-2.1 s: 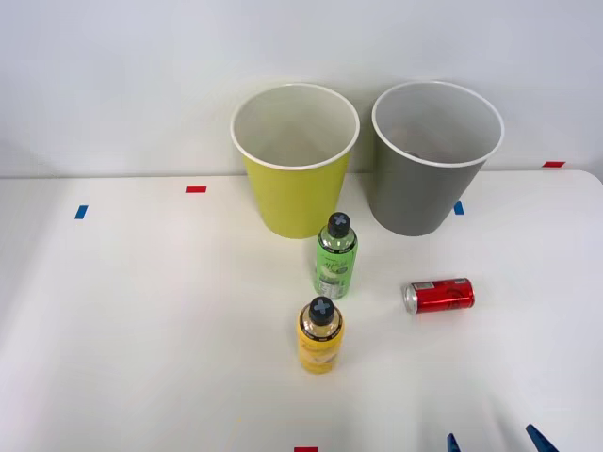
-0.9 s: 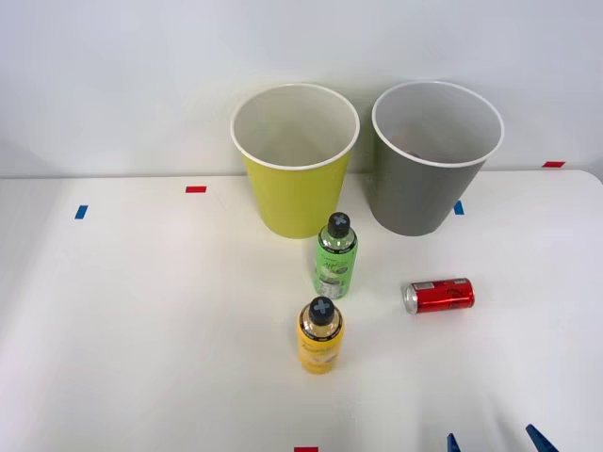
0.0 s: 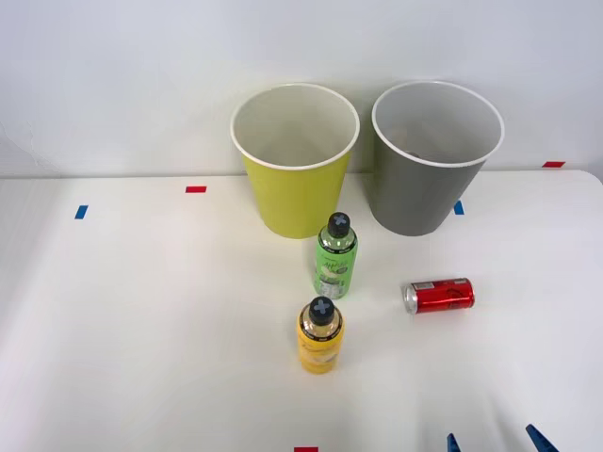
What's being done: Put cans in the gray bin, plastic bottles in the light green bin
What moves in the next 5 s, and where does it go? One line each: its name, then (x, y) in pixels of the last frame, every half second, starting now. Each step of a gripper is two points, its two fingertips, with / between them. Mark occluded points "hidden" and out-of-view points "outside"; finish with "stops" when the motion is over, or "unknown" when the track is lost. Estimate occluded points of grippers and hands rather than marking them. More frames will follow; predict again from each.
robot's right gripper: (455, 439)/(528, 431) (455, 439)/(528, 431) (455, 439)/(528, 431) (461, 441)/(533, 436) (482, 411)/(554, 420) (488, 375)/(560, 400) (470, 328)/(527, 367) (455, 295)/(489, 352) (449, 266)/(468, 327) (444, 271)/(457, 332) (440, 268)/(453, 327)

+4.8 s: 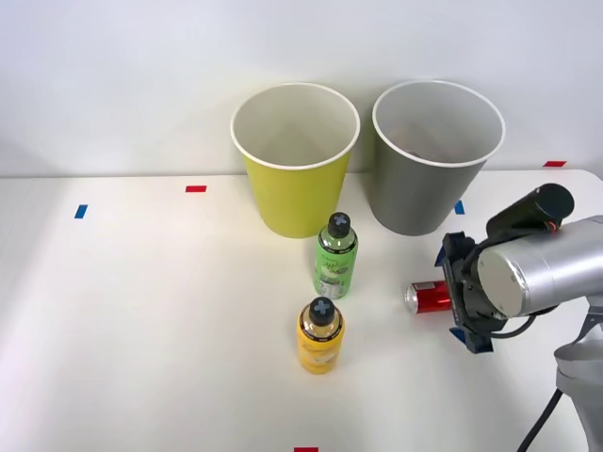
red soda can: (438, 296) (438, 296) (438, 296) (441, 299) (453, 289) (467, 277) (482, 266) (472, 230) (451, 153) (449, 97) (458, 75)
robot's right gripper: (440, 267)/(453, 327) (436, 269)/(451, 325) (437, 269)/(454, 324) (444, 287)/(454, 310) (455, 296)/(455, 297) (466, 272)/(467, 272) (484, 251)/(485, 251) (465, 208)/(466, 208) (446, 124)/(447, 124) (447, 70)/(448, 71) (458, 57)/(460, 57)

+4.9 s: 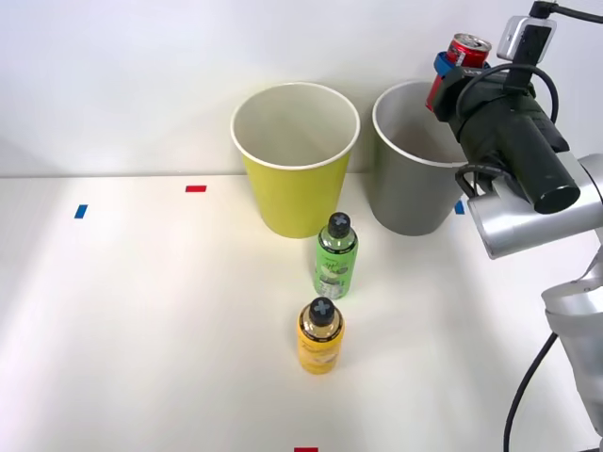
robot's right gripper: (456, 55)/(458, 56) (448, 53)/(473, 55) (421, 54)/(484, 59) (414, 50)/(478, 53) (440, 91)/(500, 93) (477, 165)/(538, 169) (491, 255)/(550, 265) (504, 321)/(566, 331) (500, 345)/(563, 355) (488, 368)/(555, 373) (477, 396)/(546, 396)

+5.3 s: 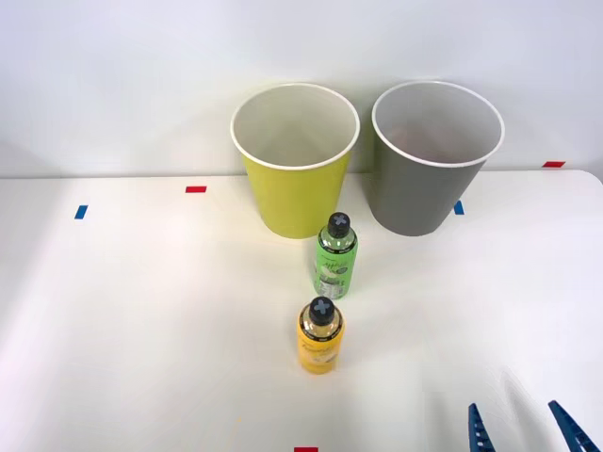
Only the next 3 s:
robot's right gripper: (476, 409)/(550, 406) (486, 416)/(563, 423) (488, 423)/(566, 430) stops

